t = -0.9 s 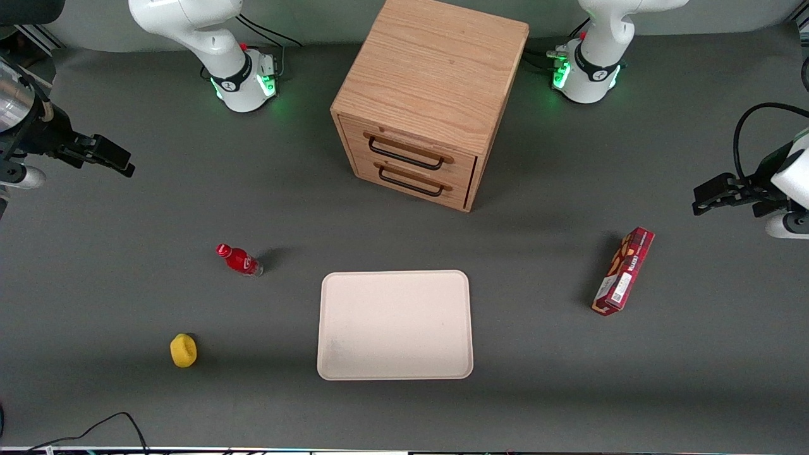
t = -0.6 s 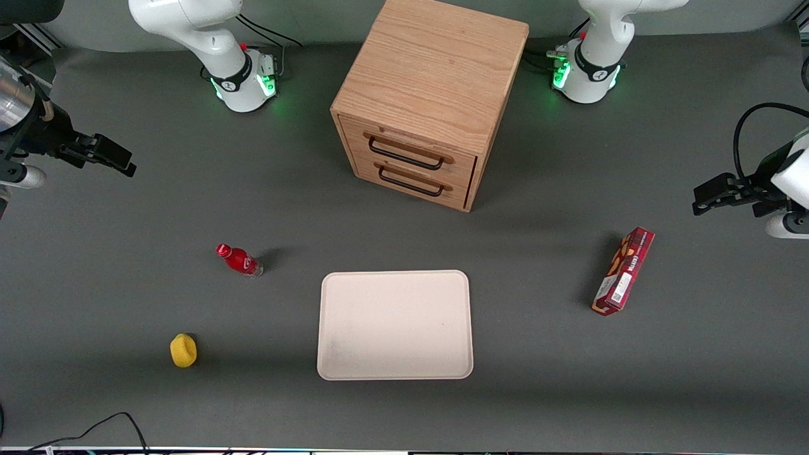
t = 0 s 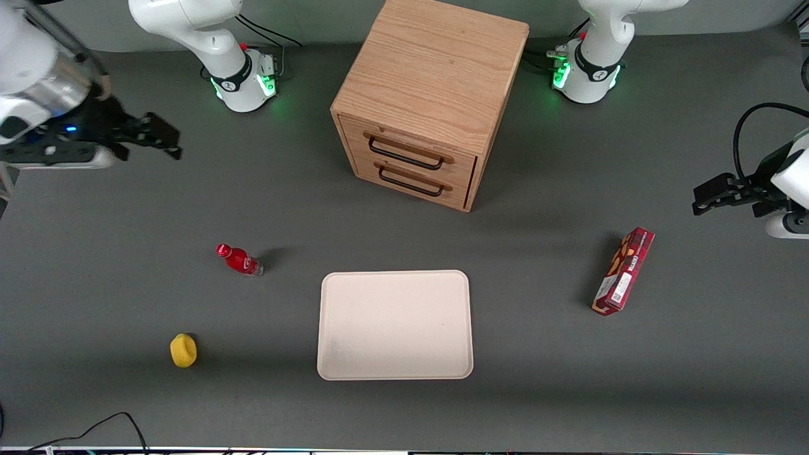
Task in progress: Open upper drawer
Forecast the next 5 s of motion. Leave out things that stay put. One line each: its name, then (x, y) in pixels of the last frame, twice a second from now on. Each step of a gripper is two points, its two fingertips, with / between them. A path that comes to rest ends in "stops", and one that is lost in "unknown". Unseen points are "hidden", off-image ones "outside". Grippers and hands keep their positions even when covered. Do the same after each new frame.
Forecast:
wooden upper drawer with black handle: (425, 100) (425, 100) (425, 100) (425, 100) (424, 102) (419, 115) (414, 128) (406, 149) (397, 172) (390, 189) (388, 195)
gripper: (130, 157)/(178, 156) (234, 154)/(276, 134) (325, 183)/(352, 149) (375, 190)/(397, 157) (387, 184)/(408, 152) (388, 188)/(409, 156) (386, 203)/(407, 171) (367, 231)/(391, 201) (349, 259)/(372, 228) (334, 285)/(355, 251) (320, 305)/(338, 265)

